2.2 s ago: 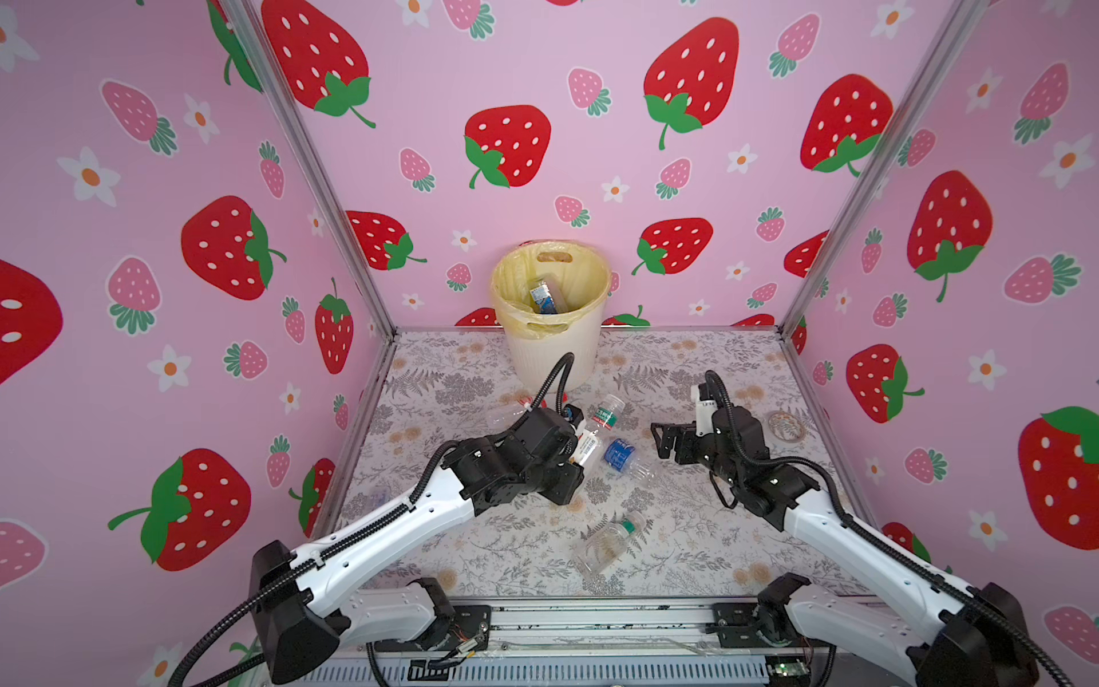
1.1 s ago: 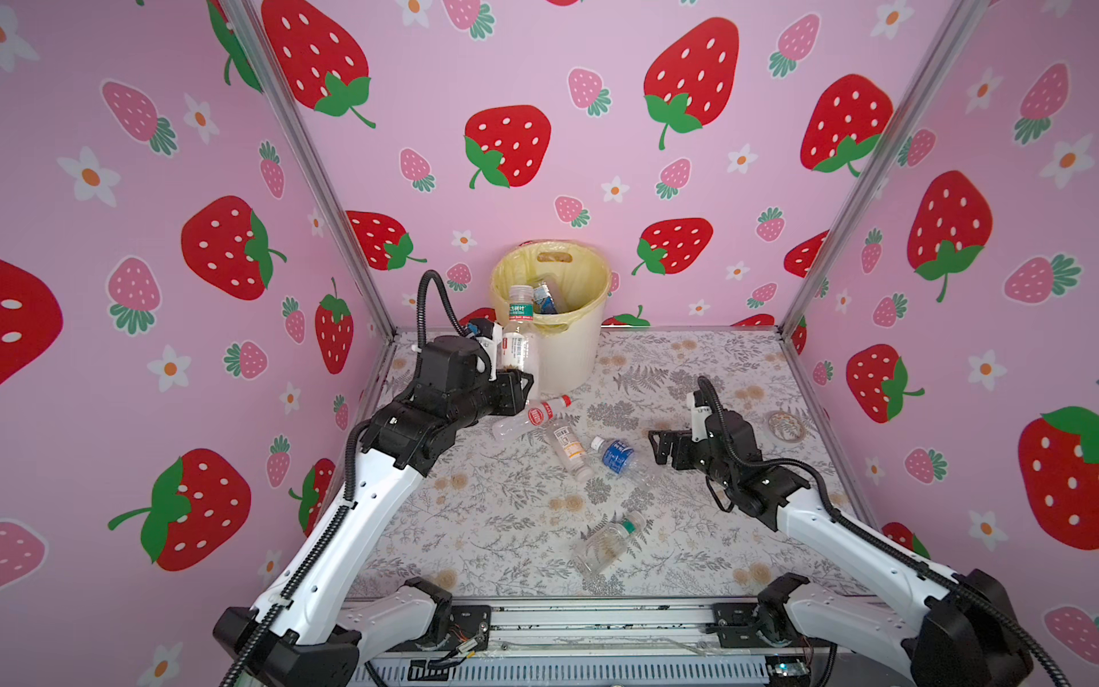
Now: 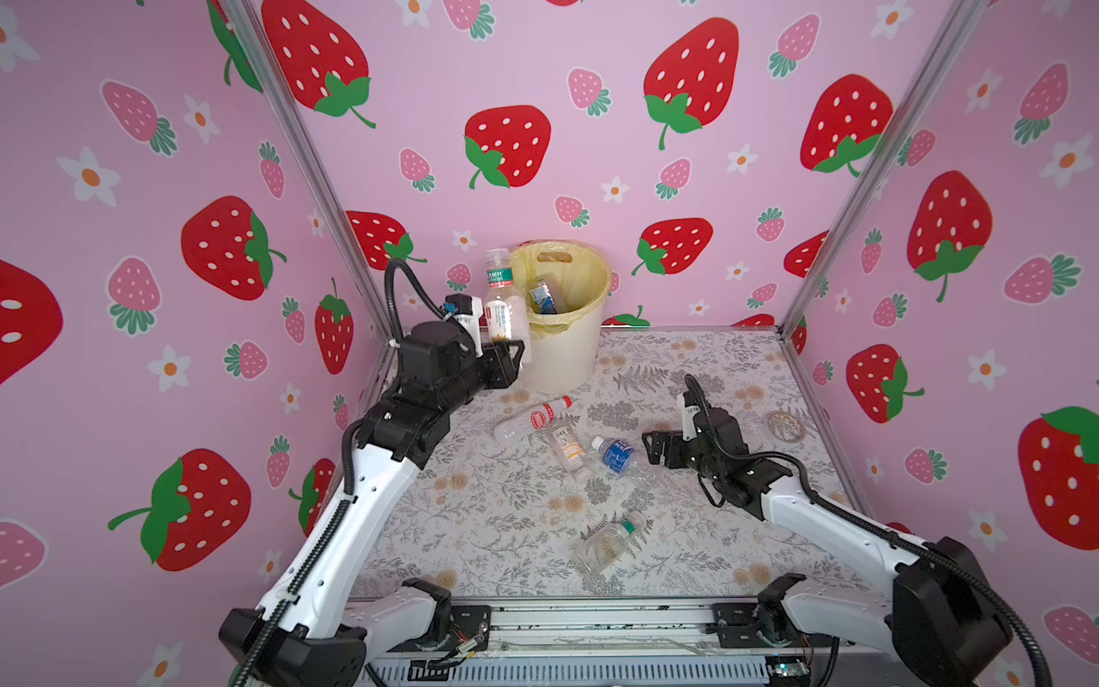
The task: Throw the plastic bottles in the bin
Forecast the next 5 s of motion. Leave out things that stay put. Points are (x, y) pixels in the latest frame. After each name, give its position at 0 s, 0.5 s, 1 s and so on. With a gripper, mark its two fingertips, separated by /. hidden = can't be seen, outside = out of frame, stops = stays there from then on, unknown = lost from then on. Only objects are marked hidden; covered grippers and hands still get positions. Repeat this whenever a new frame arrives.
clear bottle with white and green label: (505, 313) (561, 290) stops
blue-label bottle: (625, 459) (625, 459) (625, 459) (625, 459) (625, 459) (624, 459) (623, 459) (623, 456) (623, 452) (623, 442) (622, 426)
robot's left gripper: (500, 346)/(522, 344) (518, 268)/(561, 261) (480, 271)/(530, 270) (467, 365)/(512, 361) (465, 384)/(508, 379) (462, 385)/(499, 372) stops
robot's right gripper: (645, 432)/(681, 434) (644, 427)/(680, 429) (643, 429)/(681, 429) (638, 432)/(675, 430) (628, 444)/(665, 438) (616, 459)/(652, 448) (614, 465)/(648, 454) (614, 469)/(645, 458) (620, 466)/(641, 459) (618, 456)/(639, 449) (615, 437)/(636, 431)

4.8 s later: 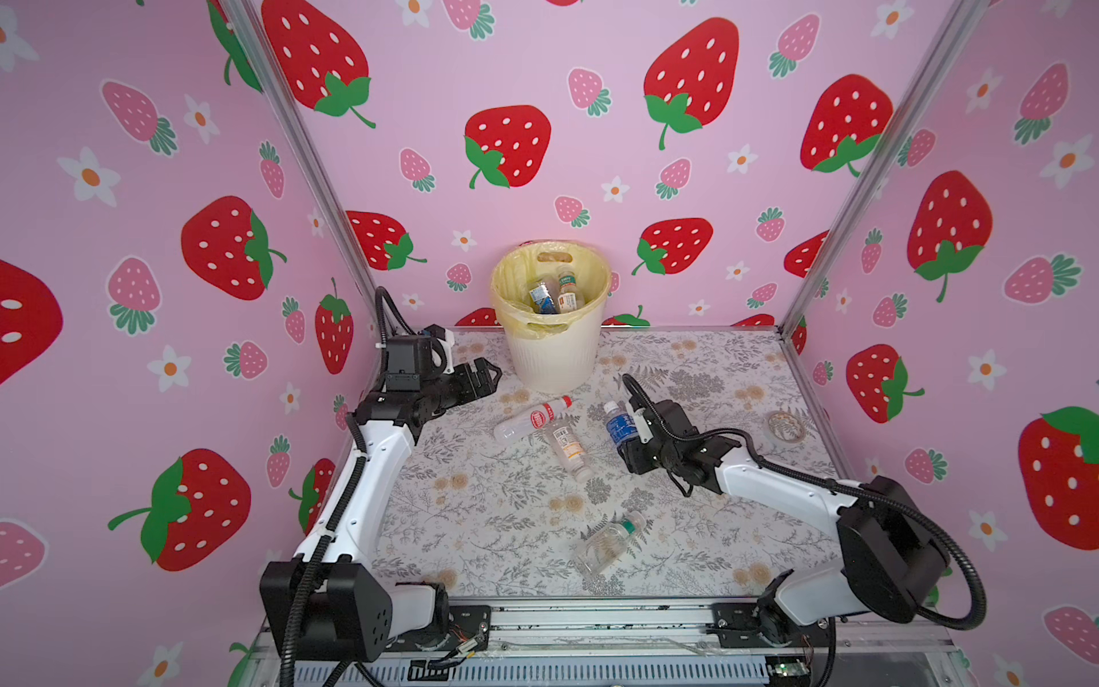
blue-label bottle: (623, 435) (620, 416) (613, 382) (600, 333) (605, 319) (598, 313) (565, 303) (549, 299) stops
robot's left gripper: (464, 386)/(500, 372) (464, 388)/(500, 374) (464, 388)/(500, 375) (463, 389)/(499, 375) (463, 388)/(499, 374) (467, 389)/(501, 374) (462, 389)/(497, 374) (461, 389)/(495, 373) (458, 389)/(495, 378) (458, 392)/(498, 392) (473, 402)/(509, 412)
robot's right gripper: (617, 446)/(639, 440) (612, 427)/(633, 422) (603, 394)/(625, 391) (590, 346)/(612, 343) (582, 301)/(604, 298) (588, 306)/(611, 304) (542, 265)/(581, 262) (590, 282)/(632, 278) (621, 353)/(662, 347) (641, 404)/(681, 396) (652, 420)/(690, 412)

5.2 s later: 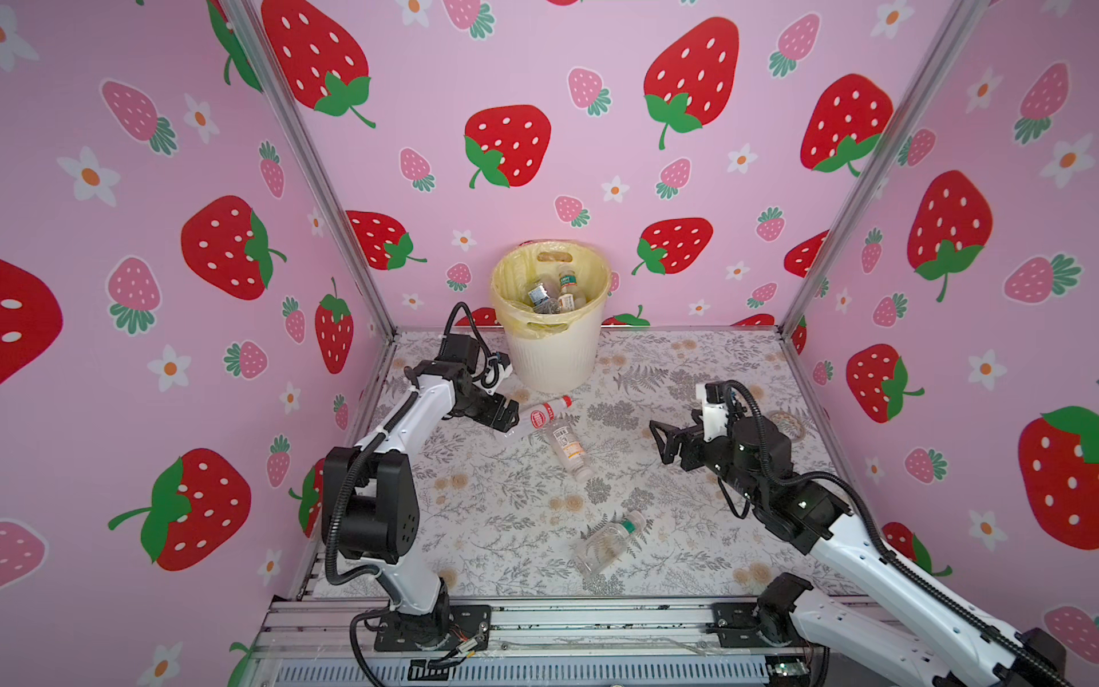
red-label bottle with red cap: (531, 419) (531, 419) (531, 418) (532, 416) (540, 409) (553, 401) (569, 400) (562, 377) (521, 370) (481, 364) (487, 311)
robot's left gripper: (484, 409)/(518, 423) (485, 419)/(515, 435) (492, 425)/(516, 440) (493, 425)/(515, 438) (498, 430)/(514, 440) (516, 417)/(531, 429) (532, 417)/(547, 427) (534, 403)/(552, 410) (505, 375)/(524, 376) (468, 409)/(488, 407) (469, 366)/(489, 363)

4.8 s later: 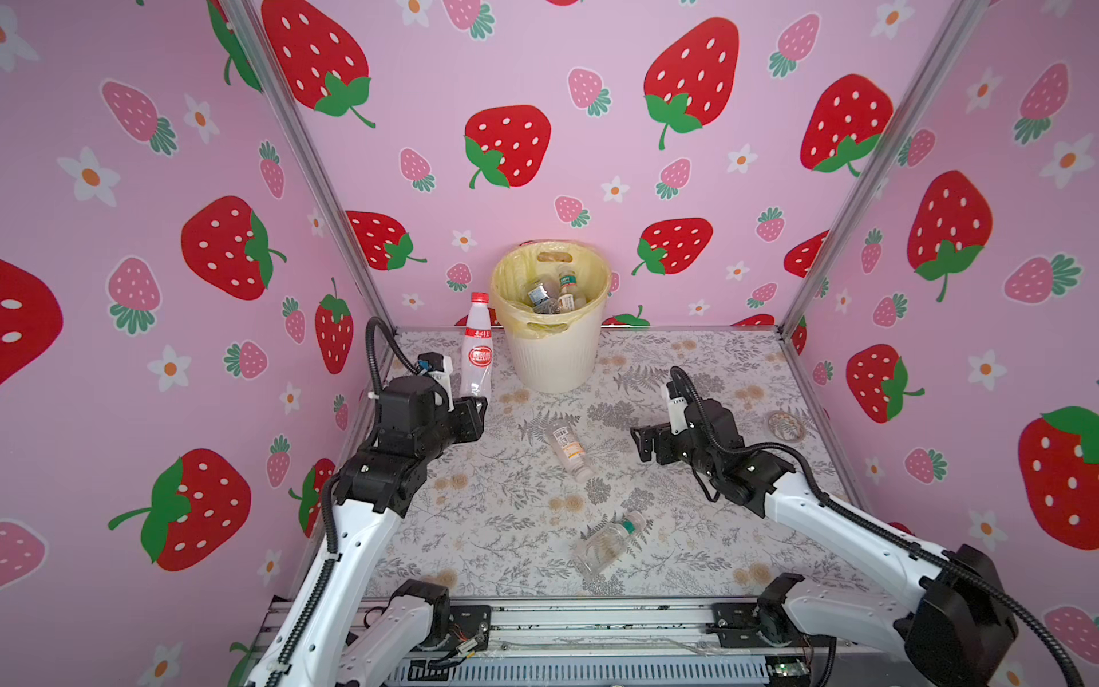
red-label bottle with red cap: (476, 359) (503, 239) (544, 287) stops
robot's left gripper: (464, 404)/(484, 401) (492, 290)/(515, 285) (484, 284)/(527, 276) (454, 324)/(498, 314) (452, 371)/(490, 356) (451, 394)/(488, 379) stops
robot's right gripper: (632, 426)/(671, 420) (633, 425)/(671, 419) (636, 422)/(675, 417) (630, 423)/(669, 418) (621, 433)/(658, 426) (596, 453)/(632, 444) (572, 457)/(604, 446) (559, 457)/(588, 446) (554, 455)/(579, 447) stops

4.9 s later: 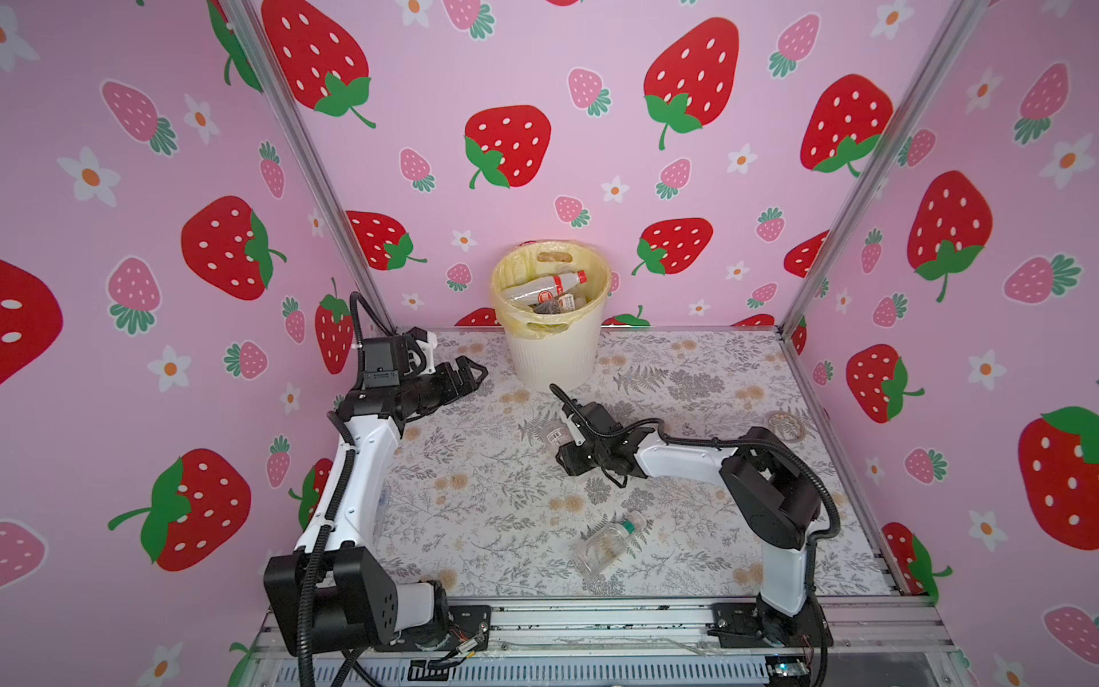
clear bottle with orange label: (565, 441) (571, 417) (583, 390) (614, 375) (632, 386) (603, 332) (565, 297) stops
robot's left gripper: (454, 389)/(486, 371) (453, 389)/(486, 371) (453, 389)/(485, 371) (453, 391)/(485, 373) (454, 389)/(486, 371) (456, 388)/(487, 370) (453, 387)/(483, 368) (457, 387)/(485, 369) (481, 389)/(516, 382) (522, 410)/(560, 415) (559, 451)/(598, 469)
robot's right gripper: (555, 454)/(573, 448) (557, 435)/(575, 429) (575, 402)/(595, 396) (604, 390)/(626, 384) (622, 403)/(643, 397) (594, 339)/(617, 335) (560, 254)/(600, 252) (601, 290)/(643, 287) (629, 362)/(668, 357) (650, 408)/(688, 406) (663, 427)/(701, 427)

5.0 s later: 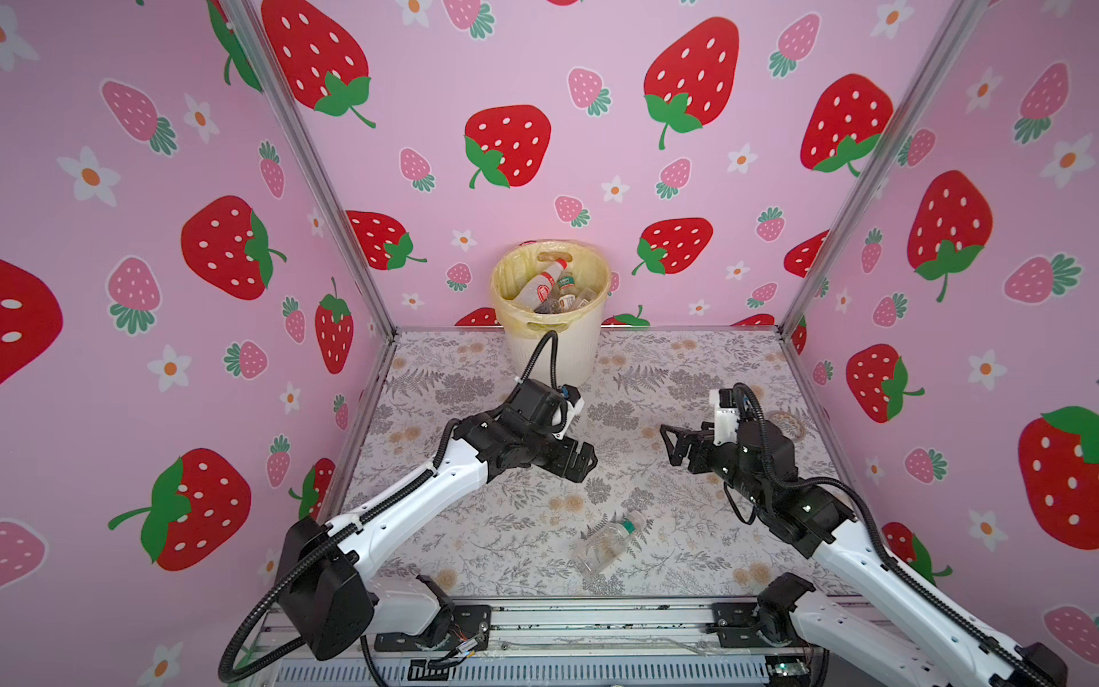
clear square bottle with green neck: (608, 543) (608, 543) (608, 543) (608, 543) (606, 541) (600, 533) (587, 497) (562, 438) (542, 394) (529, 377) (519, 368)
robot's left gripper: (557, 447)/(596, 464) (567, 497)/(604, 521) (571, 521)/(609, 547) (571, 538)/(608, 566) (572, 546)/(602, 571) (577, 544)/(600, 563) (570, 515)/(594, 527) (548, 457)/(572, 460) (530, 418)/(553, 418) (520, 389)/(542, 394) (513, 385)/(532, 388)

